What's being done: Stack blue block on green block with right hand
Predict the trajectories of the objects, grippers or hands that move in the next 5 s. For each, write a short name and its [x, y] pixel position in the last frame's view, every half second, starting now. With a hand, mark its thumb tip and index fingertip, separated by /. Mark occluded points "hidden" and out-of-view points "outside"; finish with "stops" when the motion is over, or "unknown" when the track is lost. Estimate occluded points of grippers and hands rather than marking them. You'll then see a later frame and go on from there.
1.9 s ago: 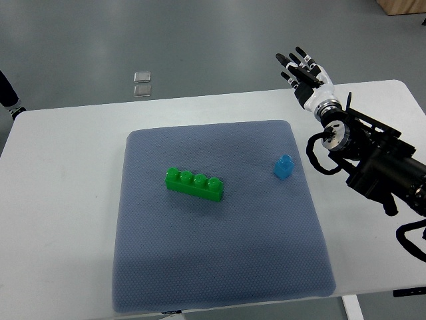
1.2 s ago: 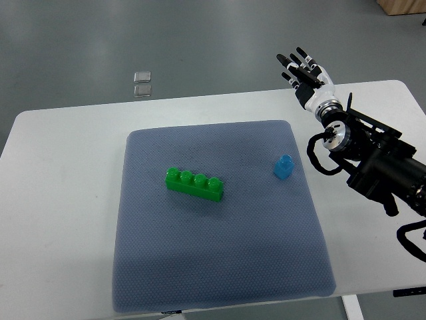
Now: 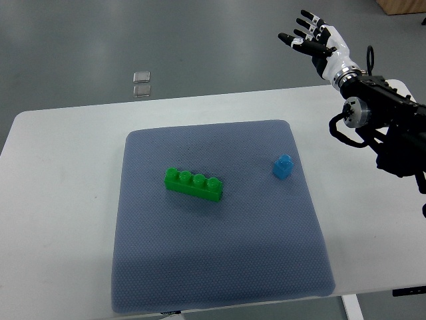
right robot hand: [280, 36]/[302, 12] [266, 55]/[271, 14] [276, 120]/[244, 79] [293, 150]/[257, 118] [303, 170]/[267, 143] [302, 173]/[269, 146] [298, 175]/[265, 151] [294, 177]/[260, 156] [293, 173]/[268, 160] [291, 171]/[271, 163] [291, 172]/[274, 166]

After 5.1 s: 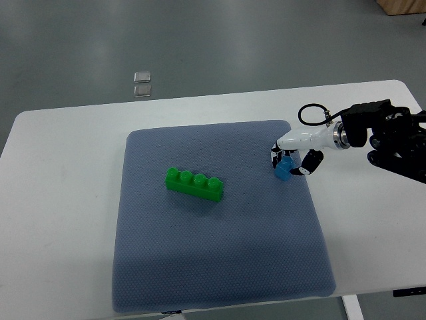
small blue block: [284, 169] [282, 167] [250, 147] [206, 162] [195, 168] [197, 171] [199, 172] [199, 174] [199, 177] stops
right robot hand: [292, 172]/[274, 167] [290, 169]/[272, 165] [258, 151]/[239, 147] [215, 163]/[194, 163] [204, 170]/[183, 169] [206, 173]/[186, 172] [207, 173]/[188, 173] [208, 175]/[188, 175] [207, 179]/[188, 178] [207, 181]/[188, 180] [206, 182]/[187, 180]

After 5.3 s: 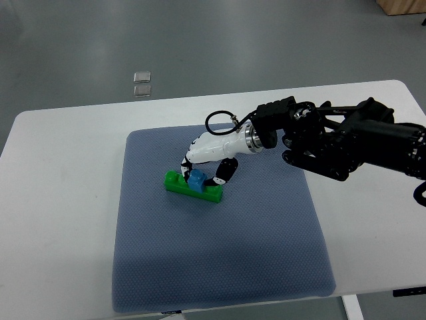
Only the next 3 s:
right robot hand: [205, 183]/[186, 181] [205, 184]/[174, 173] [211, 183]/[168, 167] [222, 173]/[175, 154] [231, 141]/[193, 110] [234, 97]/[225, 57] [241, 73]/[256, 39]

